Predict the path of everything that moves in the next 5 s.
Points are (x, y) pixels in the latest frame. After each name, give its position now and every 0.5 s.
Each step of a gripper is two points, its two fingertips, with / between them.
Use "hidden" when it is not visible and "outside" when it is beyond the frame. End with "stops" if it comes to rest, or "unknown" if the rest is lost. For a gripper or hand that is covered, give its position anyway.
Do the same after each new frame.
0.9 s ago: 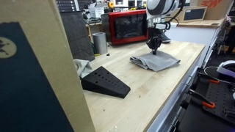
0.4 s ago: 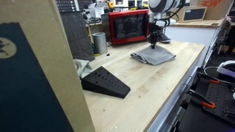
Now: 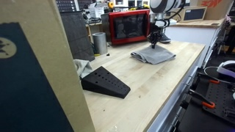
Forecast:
grey cloth: (153, 55) (154, 55) (156, 55) (156, 55) (157, 55) (156, 55) (153, 54) (150, 54) (148, 54) (146, 56) (144, 58)
gripper: (154, 48)/(154, 48) (156, 48)/(155, 48) (159, 48)/(158, 48) (161, 50)/(160, 50) (161, 47)/(160, 48) (156, 45)/(155, 45) (147, 44)/(146, 44) (143, 46)/(143, 46) (140, 48)/(139, 48) (139, 49)/(138, 49) (139, 54)/(138, 54)

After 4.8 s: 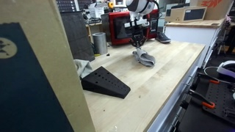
gripper: (139, 52)/(138, 52) (138, 53)/(133, 53) (129, 41)/(118, 38) (135, 38)/(121, 34) (156, 47)/(144, 48) (157, 45)/(150, 50) (146, 49)/(139, 54) (139, 52)/(132, 56) (135, 51)/(127, 54) (130, 46)/(121, 46) (152, 38)/(142, 38)

